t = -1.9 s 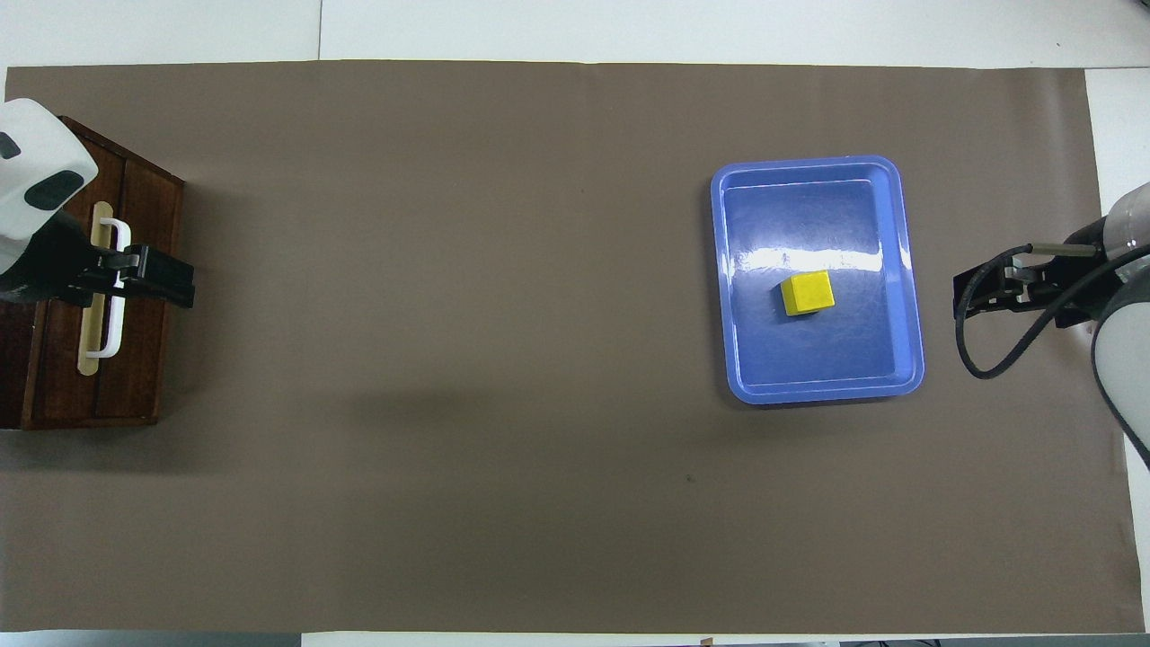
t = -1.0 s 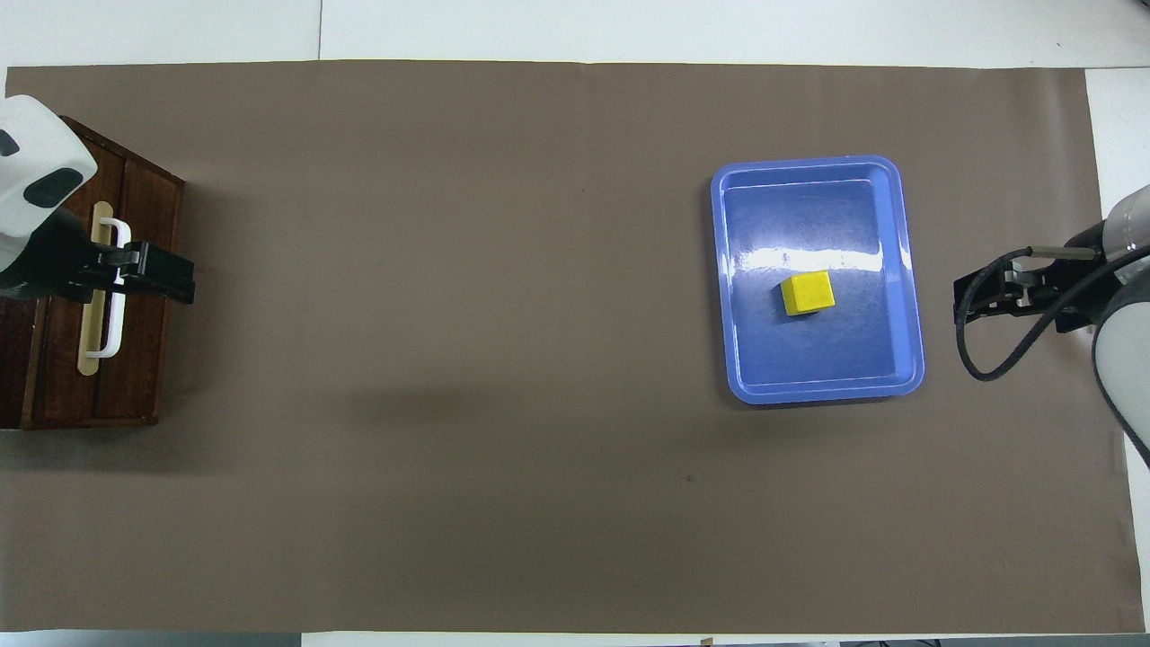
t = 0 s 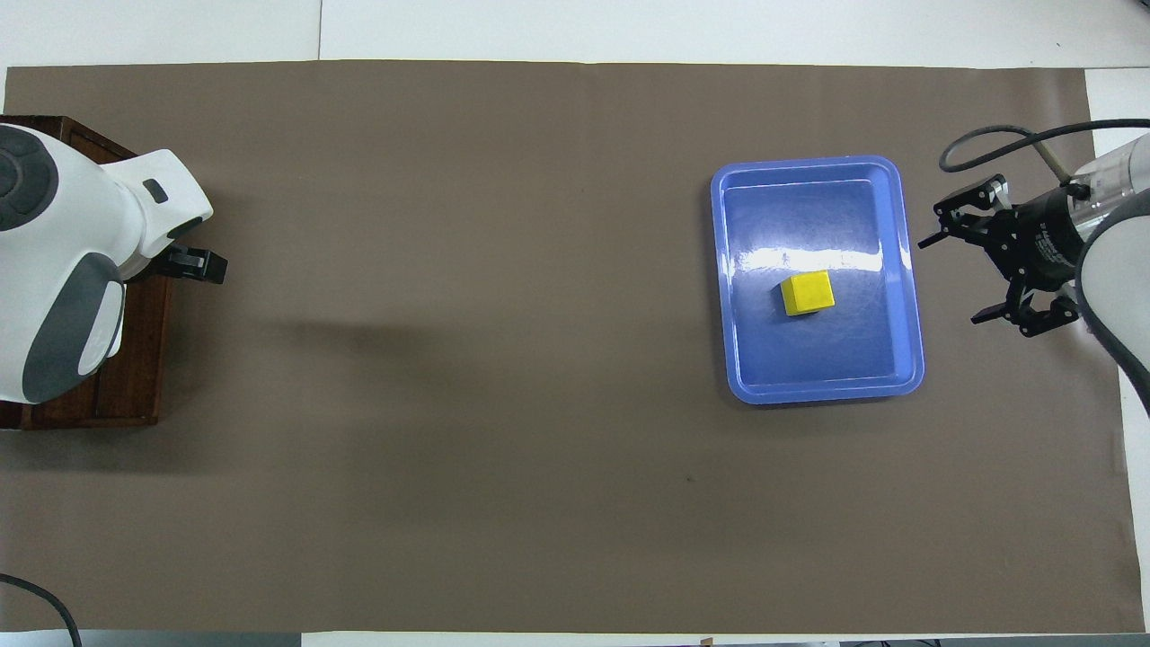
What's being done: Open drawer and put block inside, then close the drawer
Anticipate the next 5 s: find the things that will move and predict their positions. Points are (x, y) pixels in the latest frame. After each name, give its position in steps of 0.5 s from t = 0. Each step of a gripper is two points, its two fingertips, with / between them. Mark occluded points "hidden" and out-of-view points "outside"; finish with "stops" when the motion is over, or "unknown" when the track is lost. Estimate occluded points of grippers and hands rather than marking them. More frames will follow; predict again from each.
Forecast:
yellow block: (807, 293) (807, 293) (807, 293) (807, 293) (807, 293) (807, 293) (807, 293) (807, 292) (809, 279) (797, 246) (714, 243)
wooden drawer with white handle: (75, 279) (75, 279) (75, 279) (75, 279) (75, 279) (75, 279) (75, 279) (75, 279) (90, 278) (119, 275) (138, 273)
robot's left gripper: (197, 277)/(110, 257) (181, 287)/(97, 268) (188, 287)/(107, 267) (205, 272)/(123, 261) (276, 260)/(201, 258) (246, 249)/(163, 244) (208, 247)/(124, 239) (209, 253)/(129, 243) (252, 244)/(175, 242) (303, 238)/(229, 240) (327, 236)/(254, 238)
robot's right gripper: (956, 303)/(923, 230) (905, 302)/(895, 232) (859, 311)/(851, 248) (838, 308)/(830, 247) (833, 312)/(824, 252) (823, 319)/(812, 261) (816, 309)/(809, 273) (816, 308)/(809, 273) (819, 294)/(812, 257) (800, 259)/(793, 218) (695, 265)/(690, 223)

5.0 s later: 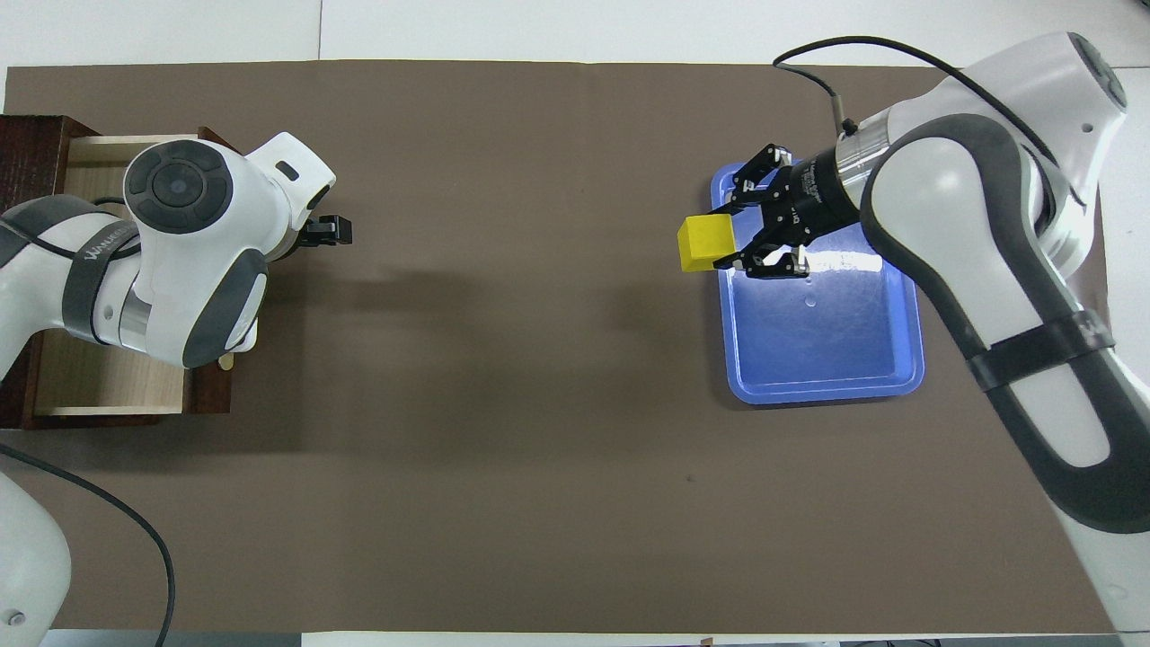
yellow block: (706, 243) (606, 247) (540, 259) (497, 294) (500, 298) (496, 295) (496, 295) (496, 295) (497, 295) (446, 280) (212, 255)
robot's left gripper: (327, 236)/(254, 238) (313, 229)/(237, 234) (308, 208)/(231, 229) (339, 202)/(289, 264) (408, 227)/(401, 304) (448, 257)/(448, 334) (482, 256)/(484, 334) (484, 277)/(487, 323) (485, 275)/(488, 321) (448, 259)/(452, 306) (186, 227)/(184, 279)
robot's right gripper: (684, 265)/(680, 223) (580, 277)/(581, 234) (524, 297)/(526, 253) (508, 315)/(508, 271) (509, 315)/(507, 270) (509, 314)/(507, 270) (509, 315)/(507, 270) (509, 317)/(507, 273) (513, 316)/(510, 268) (581, 283)/(579, 209) (809, 262)/(778, 189)

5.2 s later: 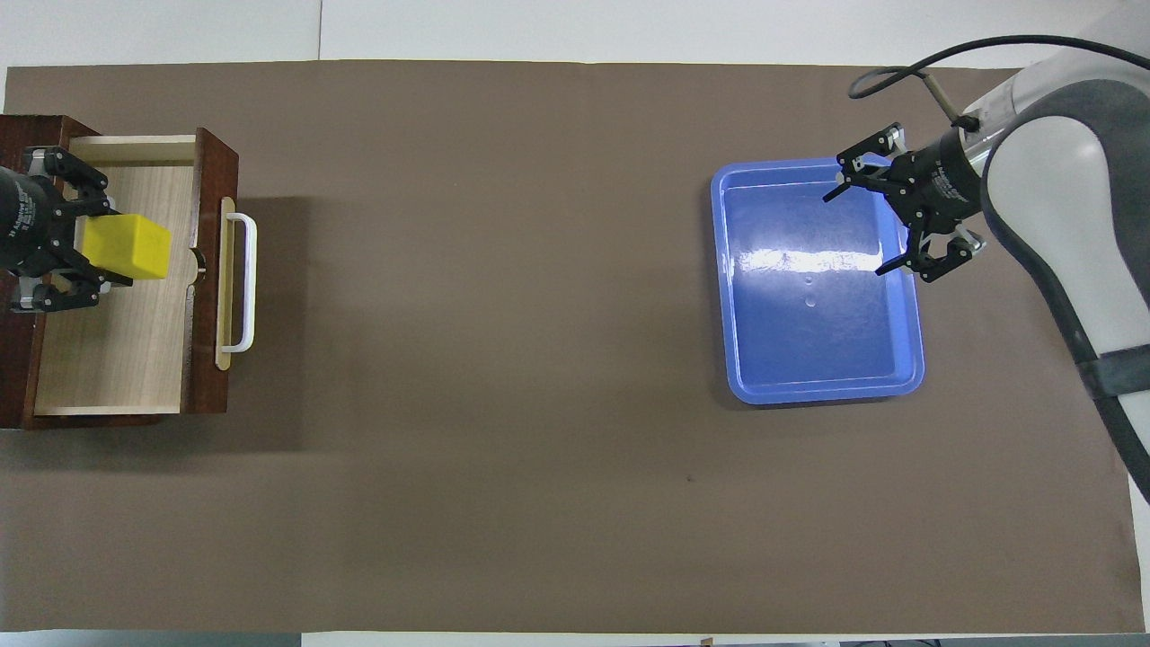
yellow block: (128, 246) (117, 261) (141, 279) (158, 289) (158, 289) (147, 289) hidden hidden hidden hidden hidden
wooden drawer with white handle: (138, 273) (138, 273) (138, 273) (138, 273) (138, 273) (131, 274) (105, 276) (82, 278) stops
robot's left gripper: (125, 225)/(122, 277) (114, 245)/(111, 292) (135, 261)/(133, 305) (136, 252)/(132, 317) (205, 225)/(199, 304) (217, 246)/(214, 320) (155, 244)/(152, 318) (90, 252)/(83, 327) (70, 246)/(54, 323) (127, 269)/(61, 341) (184, 307)/(89, 340)
robot's right gripper: (874, 265)/(828, 199) (1012, 259)/(930, 221) (1041, 290)/(947, 276) (1050, 293)/(955, 288) (1053, 273)/(958, 269) (1053, 273)/(958, 269) (1059, 276)/(964, 274) (1055, 277)/(961, 276) stops

